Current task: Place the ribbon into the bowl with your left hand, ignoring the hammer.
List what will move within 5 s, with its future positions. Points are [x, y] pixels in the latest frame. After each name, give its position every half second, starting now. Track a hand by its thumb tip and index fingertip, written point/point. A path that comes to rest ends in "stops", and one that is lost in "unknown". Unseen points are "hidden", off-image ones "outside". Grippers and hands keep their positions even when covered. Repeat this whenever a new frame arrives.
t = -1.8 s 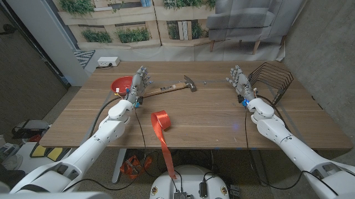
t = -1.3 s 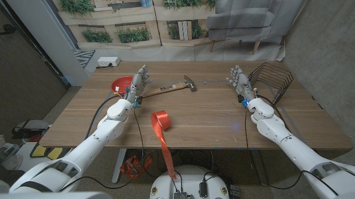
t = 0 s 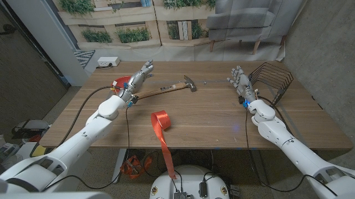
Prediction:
left hand: [153, 75]/[152, 60] [154, 72]/[154, 57] [156, 69]/[157, 55] [157, 69]/[159, 54] [157, 70]/[162, 53] [160, 74]/[165, 55] [161, 78]/[169, 56] [163, 84]/[173, 60] [164, 90]/[177, 65] [163, 96]/[180, 70] [163, 101]/[182, 74]

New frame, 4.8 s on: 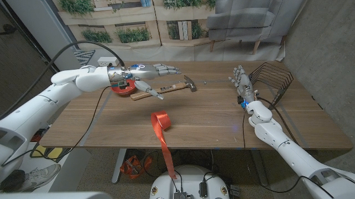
left hand: [163, 99]/[181, 72] [162, 103]/[183, 76] [162, 107]/[186, 81] [160, 111]/[187, 86] [158, 115]/[187, 92] [155, 118]/[187, 98] [150, 119]/[184, 103] [146, 118]/[180, 106] [144, 116]/[176, 108] [144, 116]/[176, 111] [144, 117]/[176, 112]

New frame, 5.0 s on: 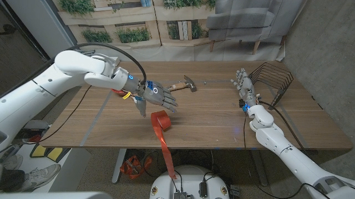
orange ribbon roll: [161, 121] [161, 121] [161, 121] [161, 121] [161, 121] [161, 121] [161, 121] [160, 121] [157, 122] [155, 118] [158, 114]
left hand: [144, 117]/[176, 112] [145, 117]/[176, 113] [145, 118]/[175, 114] [146, 118]/[175, 115] [146, 118]/[175, 117] [146, 119]/[175, 118] [146, 121]/[174, 120] [149, 121]/[171, 123] [155, 127]/[165, 124] [154, 124]/[163, 121] [156, 119]/[166, 116]

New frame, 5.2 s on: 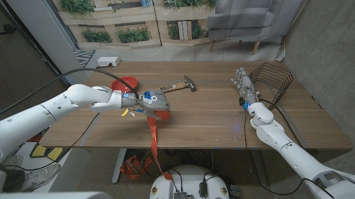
orange ribbon roll: [160, 112] [164, 106] [165, 100] [163, 94] [159, 88] [154, 84] [150, 80] [147, 77] [144, 74] [140, 71] [134, 69]
left hand: [158, 117]/[168, 114] [160, 111]/[171, 107] [161, 106]/[171, 100] [162, 101]/[169, 91] [160, 95]/[164, 83] [158, 89]/[155, 76] [155, 83]/[148, 71] [152, 80]/[143, 68] [149, 77]/[139, 65] [145, 74]/[133, 63] [138, 72]/[126, 62]
right hand: [231, 79]/[241, 67] [231, 79]/[241, 67] [231, 79]/[241, 67] [230, 78]/[241, 67] [229, 77]/[239, 65] [228, 77]/[238, 65] [228, 76]/[237, 64] stops

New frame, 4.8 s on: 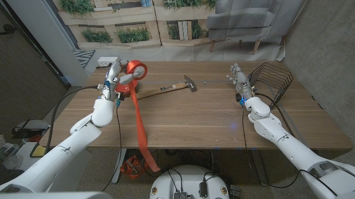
orange ribbon roll: [136, 70] [130, 67] [124, 65] [119, 63] [115, 61] [114, 60] [113, 61] [114, 64] [114, 67] [116, 70] [117, 72]
left hand: [141, 73]/[129, 62] [135, 70]/[121, 61] [129, 67]/[115, 59] [124, 65]/[110, 57] [120, 63]/[107, 55] [119, 63]/[105, 55] [118, 64]/[105, 56] [118, 66]/[107, 59] [119, 69]/[108, 62] [120, 72]/[110, 64] [122, 75]/[112, 66]

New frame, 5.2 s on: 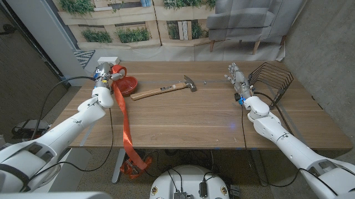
orange ribbon roll: [118, 73] [119, 75] [120, 77] [121, 78] [121, 79] [121, 81] [121, 82] [121, 83] [121, 85] stops
left hand: [123, 76]/[113, 66] [124, 78]/[115, 68] [125, 79]/[116, 69] [125, 80]/[118, 70] [126, 81]/[119, 72] [127, 82]/[120, 73] [127, 82]/[121, 73] [128, 83]/[122, 72] [129, 84]/[124, 72] [130, 81]/[124, 68] [133, 76]/[123, 63]

